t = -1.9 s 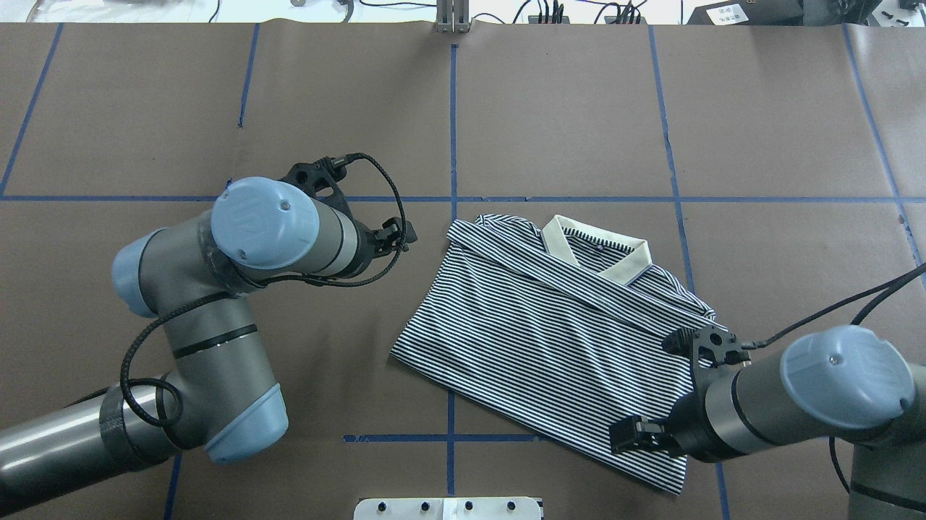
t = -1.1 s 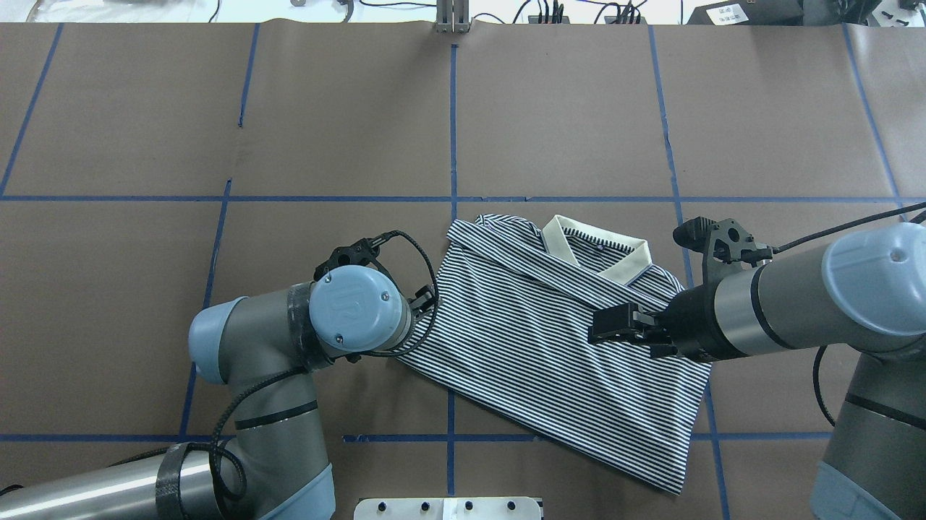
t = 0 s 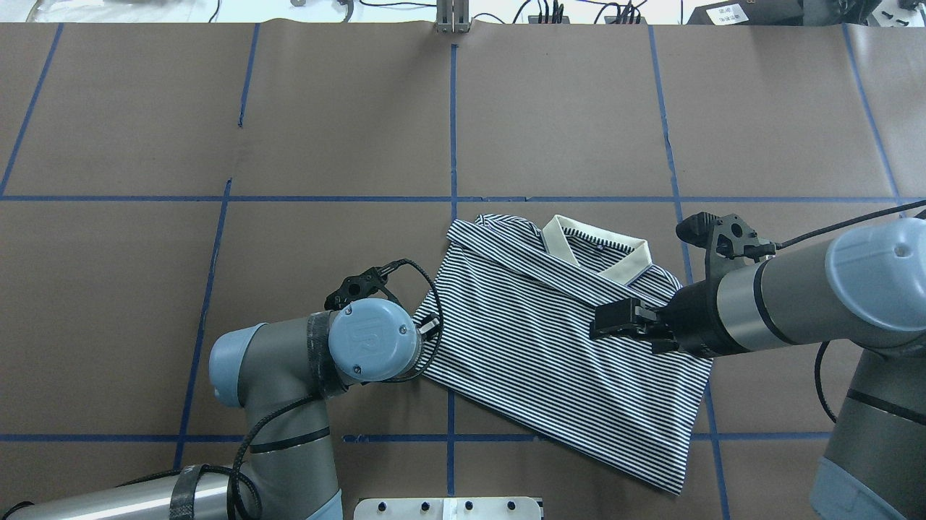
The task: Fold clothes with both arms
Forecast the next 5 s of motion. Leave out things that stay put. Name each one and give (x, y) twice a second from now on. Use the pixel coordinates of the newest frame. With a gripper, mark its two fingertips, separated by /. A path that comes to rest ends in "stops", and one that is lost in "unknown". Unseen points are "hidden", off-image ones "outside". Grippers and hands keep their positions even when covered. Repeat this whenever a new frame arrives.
striped polo shirt: (566, 342) (564, 341) (553, 334) (513, 313) (469, 280) (457, 256) stops
robot's left gripper: (392, 359)/(419, 340) (407, 345)/(408, 345) (388, 306)/(389, 306) (357, 237)/(358, 236) (352, 164)/(353, 164) (388, 116)/(388, 116) (360, 102)/(390, 93) (321, 123)/(370, 114) (311, 146)/(363, 139) (278, 171)/(334, 162) (276, 186)/(334, 177)
robot's right gripper: (592, 332)/(649, 345) (594, 331)/(651, 344) (595, 329)/(652, 343) (596, 327)/(653, 340) (598, 322)/(655, 336) (601, 313)/(658, 328) (608, 295)/(664, 312) (592, 270)/(648, 286) (545, 280)/(605, 290) (496, 300)/(554, 305) (460, 317)/(518, 318)

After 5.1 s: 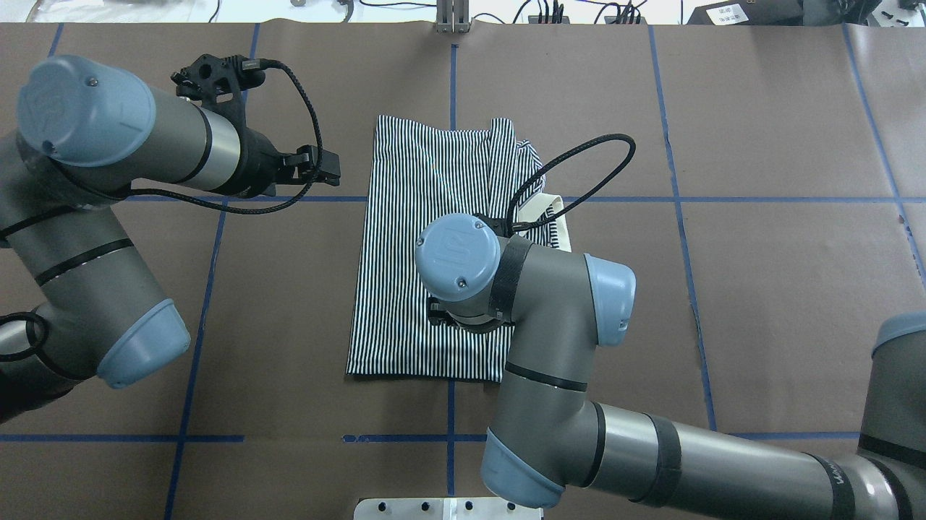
robot's right gripper: (461, 324)/(518, 324) (478, 342)/(533, 341) (478, 352)/(533, 349) (483, 356)/(537, 352) (490, 357)/(545, 353) (505, 356)/(560, 351) (499, 352)/(554, 347) (479, 360)/(534, 352) (482, 366)/(536, 357) (492, 367)/(545, 357) (512, 352)/(566, 340)

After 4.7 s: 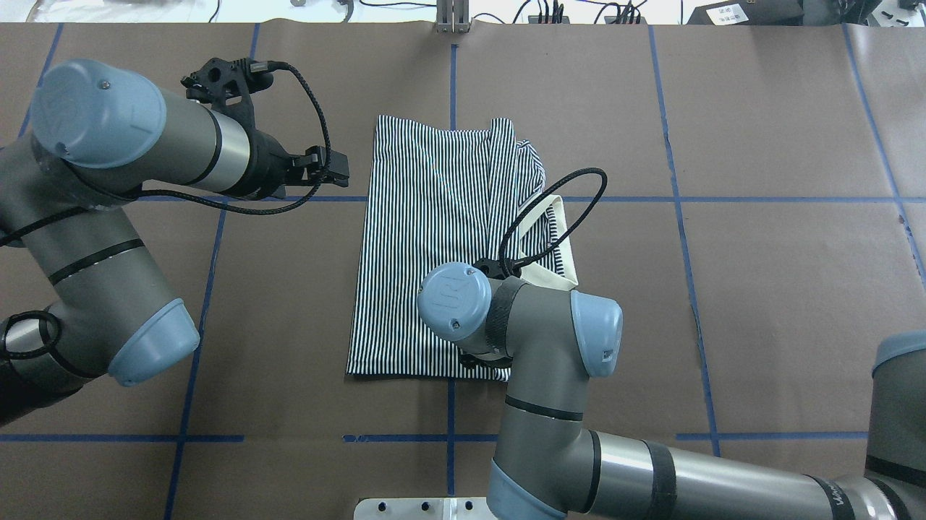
robot's right gripper: (497, 362)/(550, 352) (529, 350)/(583, 338) (542, 352)/(597, 340) (517, 343)/(572, 330) (499, 327)/(551, 312) (507, 321)/(559, 307) (553, 303)/(605, 288) (561, 291)/(616, 273) (499, 285)/(551, 268) (492, 295)/(542, 279) (500, 300)/(550, 284)

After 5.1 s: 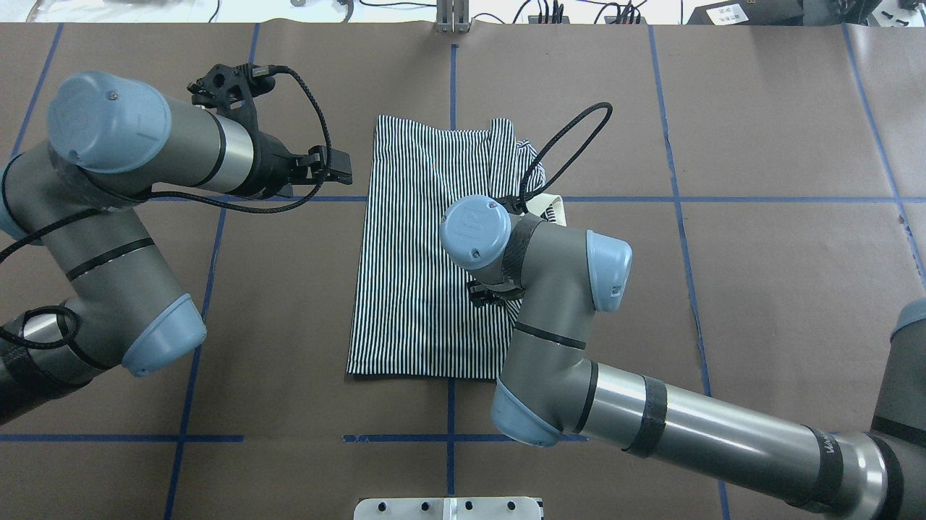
robot's right gripper: (502, 300)/(552, 285) (508, 302)/(558, 286) (517, 298)/(567, 283) (531, 288)/(582, 273) (602, 256)/(654, 238) (569, 224)/(622, 205) (494, 187)/(544, 170) (497, 194)/(545, 177) (507, 211)/(553, 193) (512, 214)/(559, 196) (544, 195)/(591, 177)

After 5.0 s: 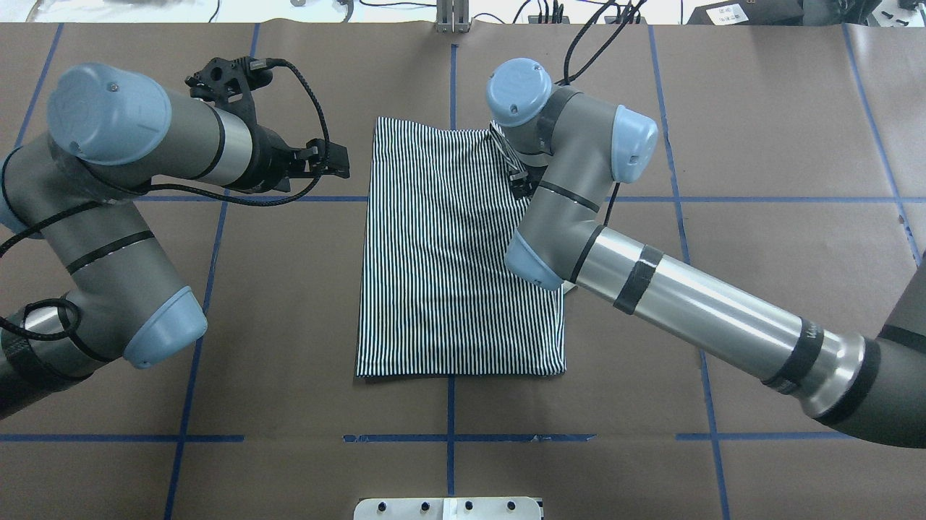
robot's left gripper: (291, 183)/(345, 171) (294, 182)/(348, 169) (289, 180)/(343, 168) (286, 171)/(340, 158) (288, 171)/(343, 158) (290, 171)/(345, 158) (294, 194)/(348, 179) (321, 289)/(375, 268) (340, 370)/(390, 343) stops
robot's right gripper: (543, 196)/(590, 178) (604, 156)/(654, 134) (543, 134)/(594, 115) (498, 141)/(545, 123) (510, 147)/(555, 128) (544, 134)/(588, 113) (532, 134)/(582, 116) (553, 193)/(609, 188) (559, 226)/(618, 228) stops

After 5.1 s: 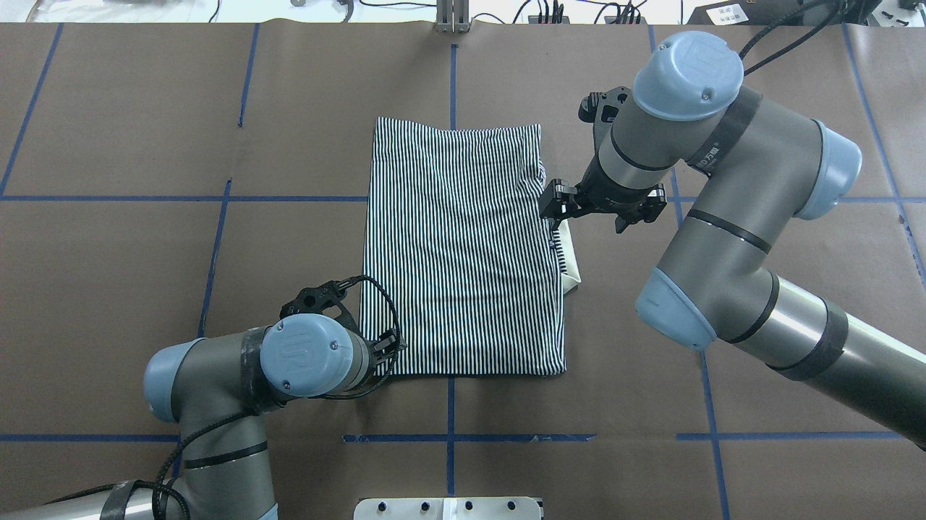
robot's left gripper: (342, 377)/(388, 351) (354, 376)/(389, 355) (374, 371)/(375, 370) (377, 370)/(378, 369) stops
robot's right gripper: (554, 226)/(614, 228) (554, 226)/(613, 228) (554, 226)/(614, 228) (545, 234)/(605, 242) (505, 291)/(561, 316) (497, 317)/(541, 357) (493, 326)/(534, 365) (497, 337)/(538, 376) (507, 340)/(548, 378) (508, 341)/(547, 377) (512, 346)/(540, 372)

